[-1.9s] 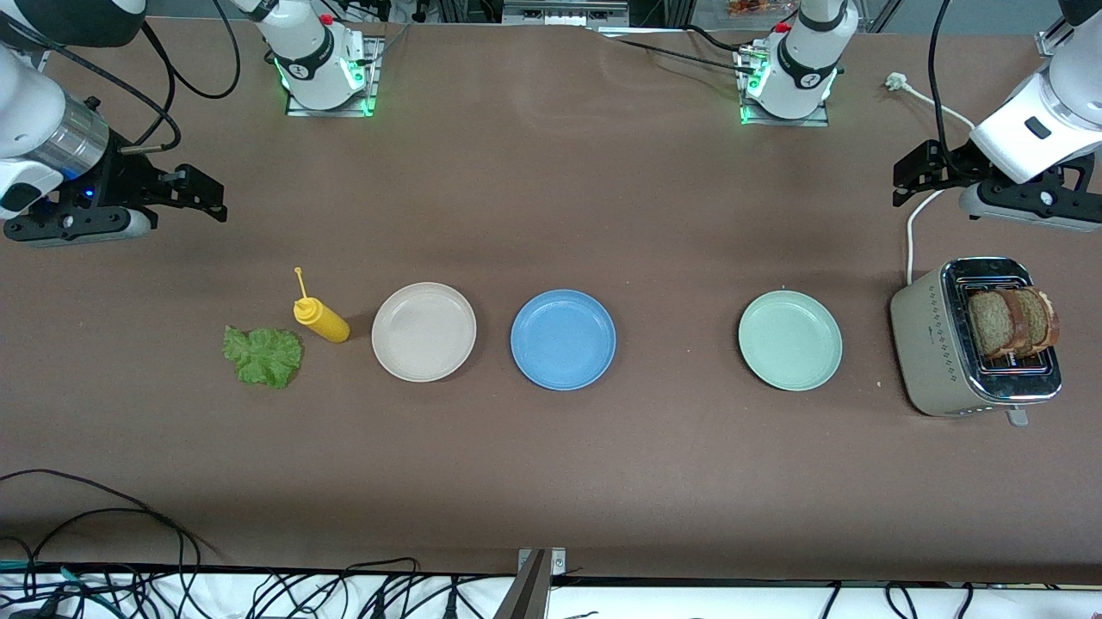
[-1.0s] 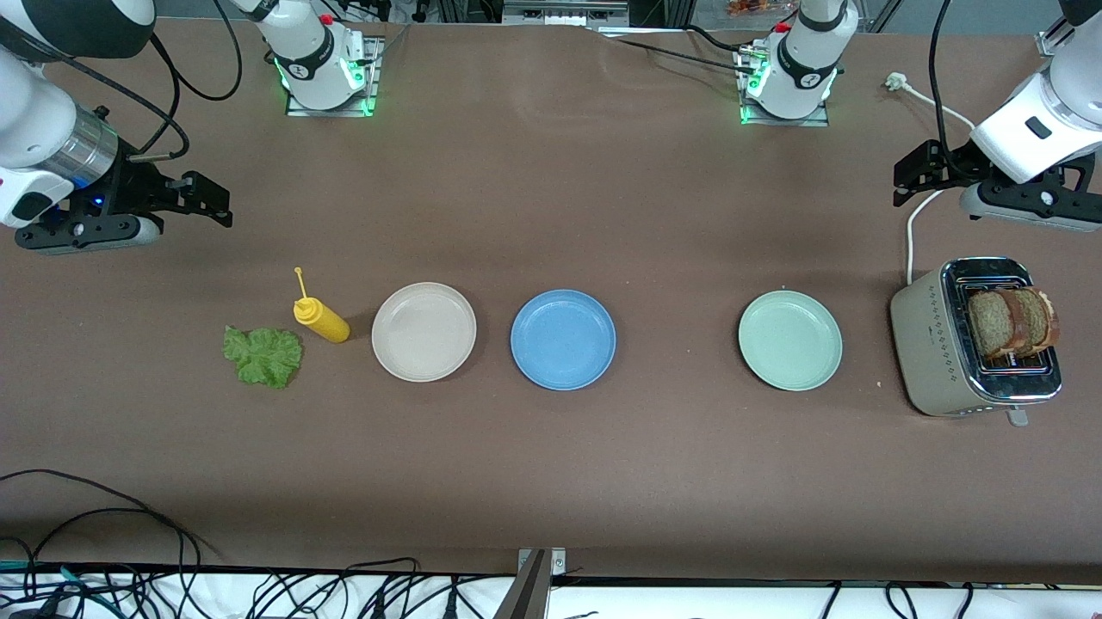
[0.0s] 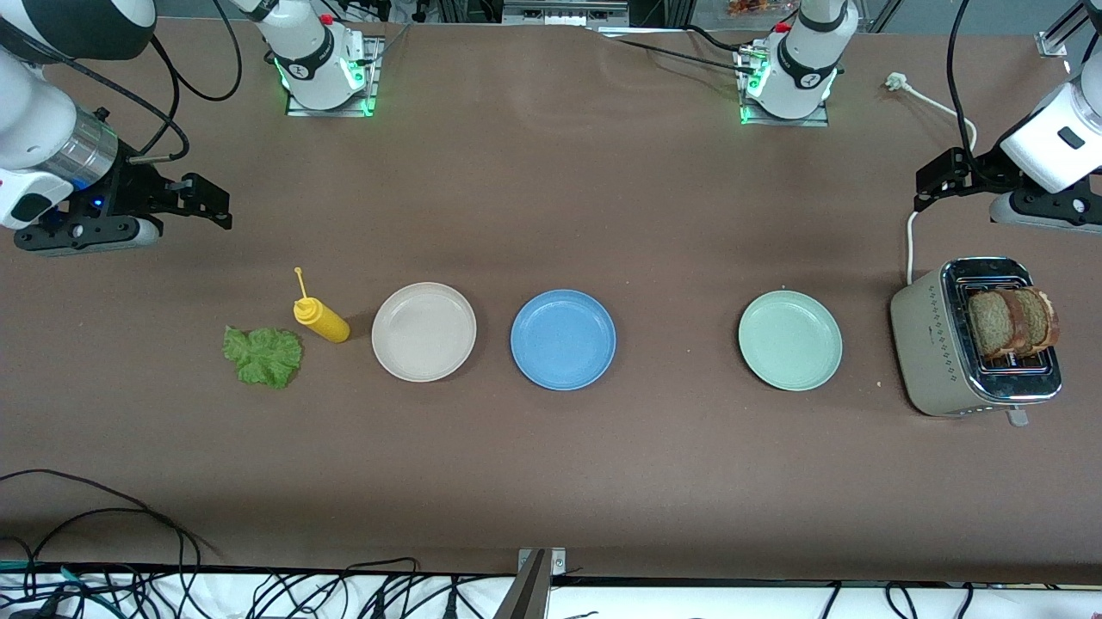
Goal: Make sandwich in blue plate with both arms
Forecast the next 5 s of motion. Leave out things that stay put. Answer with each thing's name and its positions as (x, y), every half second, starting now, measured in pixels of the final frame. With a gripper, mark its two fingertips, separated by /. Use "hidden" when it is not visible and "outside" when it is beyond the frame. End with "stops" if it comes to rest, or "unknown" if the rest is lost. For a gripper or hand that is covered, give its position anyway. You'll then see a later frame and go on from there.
bread slice: (990, 325) (990, 325) (990, 325) (990, 325) (990, 325) (990, 325) (990, 325) (988, 323) (1000, 316) (963, 310) (884, 308)
robot's left gripper: (919, 205)/(989, 215) (925, 206)/(995, 215) (974, 225)/(1044, 239) (1009, 293)/(1070, 302) (1004, 325)/(1059, 330) (983, 322)/(1034, 325) (975, 319)/(1012, 321) (991, 319)/(998, 320) (1023, 304)/(1029, 305) (1015, 290)/(1022, 291) (904, 288)/(910, 291)

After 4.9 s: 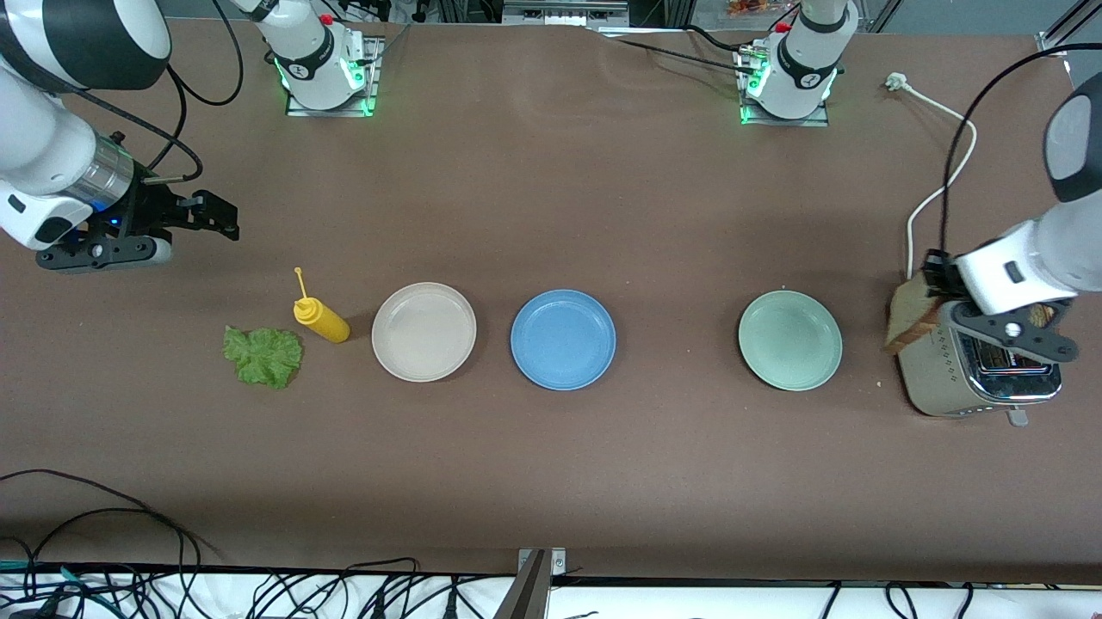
bread slice: (913, 311) (765, 298) (641, 308) (598, 325) (578, 336) stops
robot's left gripper: (932, 290)/(939, 293) (780, 288)/(785, 290) (654, 307)/(656, 309) (601, 333)/(603, 335) (593, 327)/(595, 330) (611, 335)/(623, 349) (679, 339)/(701, 366) (784, 328)/(823, 358) (858, 310)/(915, 333) (888, 269)/(959, 285) (894, 223)/(965, 238)
robot's right gripper: (171, 243)/(233, 237) (170, 242)/(232, 234) (169, 247)/(232, 239) (173, 248)/(237, 239) (176, 249)/(239, 240) (178, 251)/(240, 242) (187, 269)/(248, 259) (170, 322)/(228, 308) (193, 364)/(243, 350) (217, 370)/(264, 358) (217, 371)/(264, 359)

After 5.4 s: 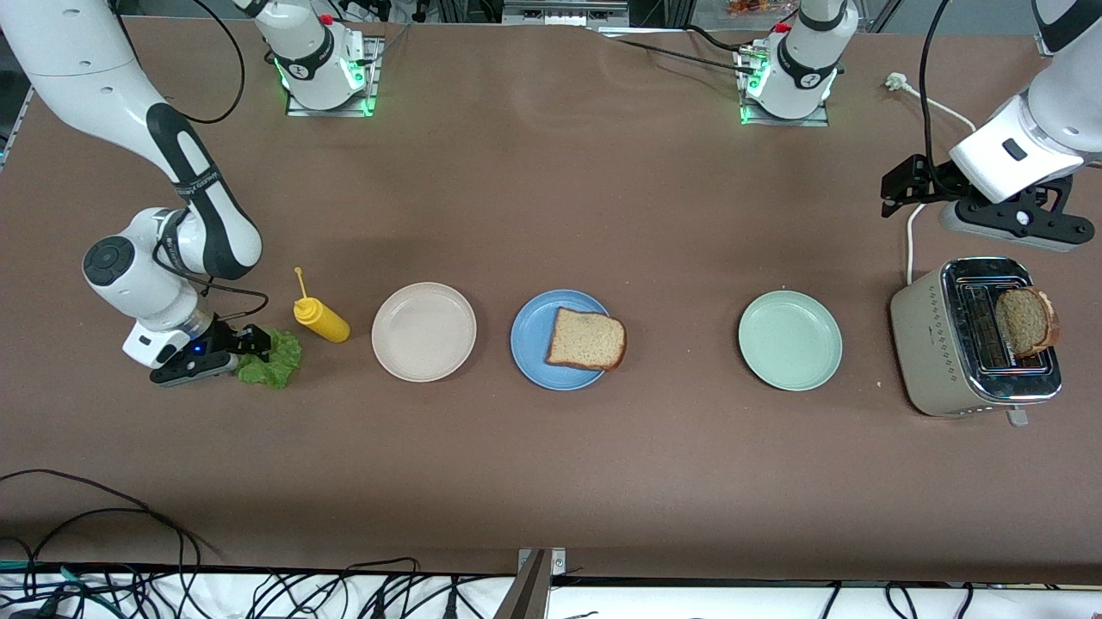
green lettuce leaf: (263, 356) (261, 358) (254, 356) (243, 349) (245, 330) (270, 310) (340, 286) (422, 269) (486, 280) (517, 313) (548, 346)
robot's left gripper: (888, 211)/(957, 226) (888, 207)/(957, 221) (889, 208)/(958, 221) (890, 208)/(959, 221) (890, 208)/(960, 221) (892, 208)/(961, 222) (898, 215)/(968, 228) (900, 218)/(970, 231) (904, 219)/(974, 231) stops
robot's right gripper: (217, 373)/(263, 361) (231, 374)/(259, 365) (245, 366)/(250, 364) (229, 359)/(231, 358) (224, 342)/(227, 341) (252, 322)/(255, 321) (321, 296)/(324, 296) (409, 271)/(412, 271) (484, 283)/(487, 284) (512, 317)/(514, 319) (536, 343)/(538, 345)

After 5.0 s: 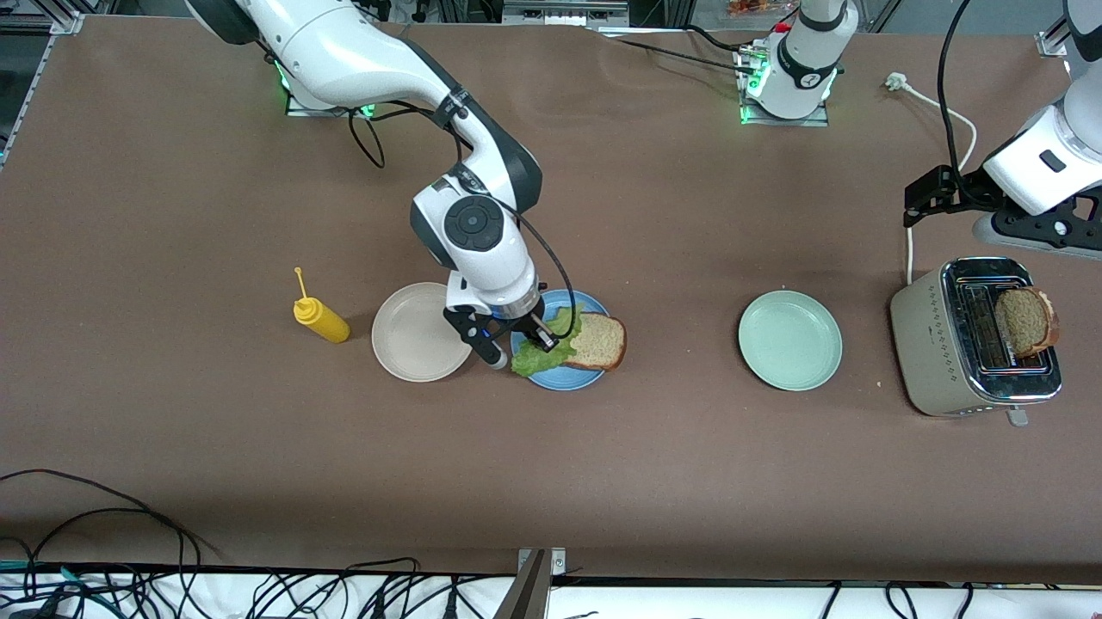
robot's right gripper: (536, 343)/(538, 345) (548, 357)/(549, 359) (555, 350)/(563, 358) (528, 343)/(565, 368) (497, 345)/(543, 362) (446, 351)/(499, 356) (390, 345)/(447, 337) (316, 352)/(369, 329) (272, 358)/(309, 320) (253, 355)/(267, 306) (250, 359)/(250, 309)

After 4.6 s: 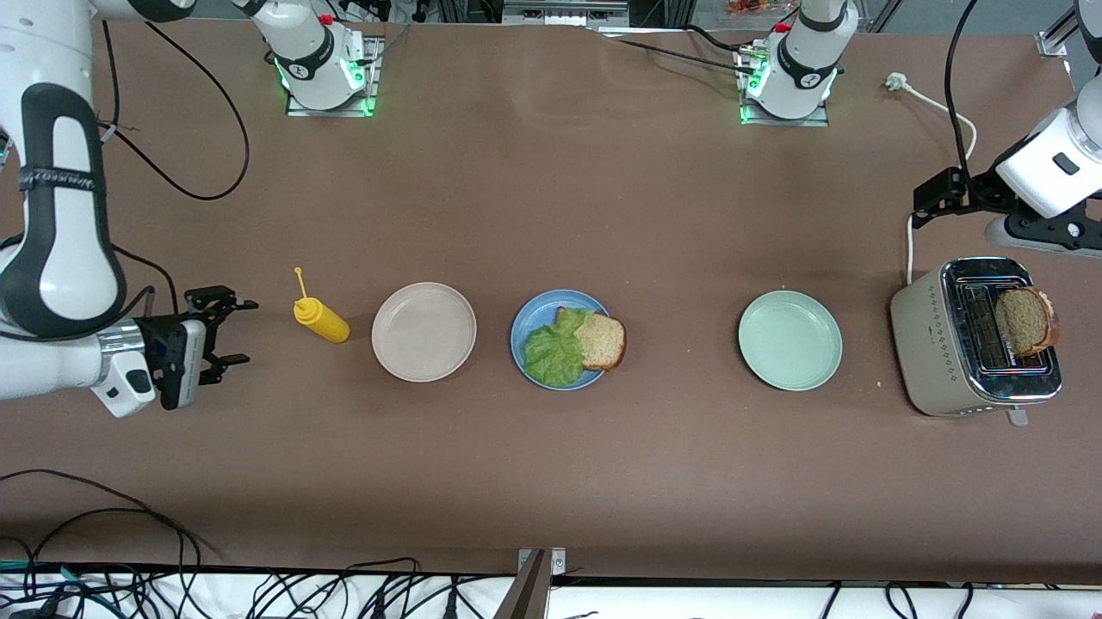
yellow mustard bottle: (322, 318) (322, 318) (322, 318) (322, 318) (322, 318) (322, 318) (329, 327) (344, 339) (386, 341) (452, 328) (494, 316)
robot's right gripper: (247, 357)/(256, 308) (254, 359)/(251, 309) (268, 345)/(256, 299) (297, 337)/(285, 293) (318, 347)/(309, 303) (338, 354)/(330, 312) (349, 347)/(345, 326) (352, 357)/(350, 335) (373, 340)/(376, 322) (418, 321)/(426, 304) (431, 315)/(439, 297)

